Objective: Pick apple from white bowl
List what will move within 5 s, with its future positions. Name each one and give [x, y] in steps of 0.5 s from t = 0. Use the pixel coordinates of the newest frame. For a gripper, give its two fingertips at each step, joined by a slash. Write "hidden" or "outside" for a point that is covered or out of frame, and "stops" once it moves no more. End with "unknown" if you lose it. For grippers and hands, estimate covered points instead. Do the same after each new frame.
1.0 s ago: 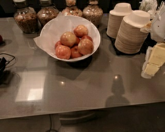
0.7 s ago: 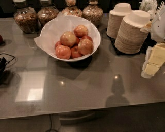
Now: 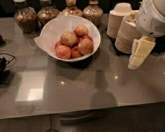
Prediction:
robot gripper with yellow fingers: [131, 68]/[126, 18] [122, 63]/[112, 15] [118, 62]/[111, 14] [104, 57]/[101, 13] [95, 53]/[92, 13] [88, 50]/[85, 13] [81, 46]/[78, 13] [77, 48]/[72, 17] [73, 49]/[67, 21] [73, 50]/[66, 22] [74, 49]/[66, 22]

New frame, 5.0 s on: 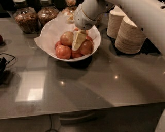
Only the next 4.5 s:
red-yellow apple: [68, 39] [68, 39] [68, 39] [68, 39] [68, 38] [68, 38] [68, 38] [68, 34] [70, 29] [71, 25]
robot gripper with yellow fingers: [74, 49]/[66, 22] [73, 49]/[65, 24] [74, 50]/[65, 25] [73, 50]/[65, 30] [72, 47]/[65, 32] [72, 47]/[65, 32] [72, 47]/[65, 32] [72, 44]/[65, 26] [74, 41]/[68, 20] [75, 38]/[68, 15]

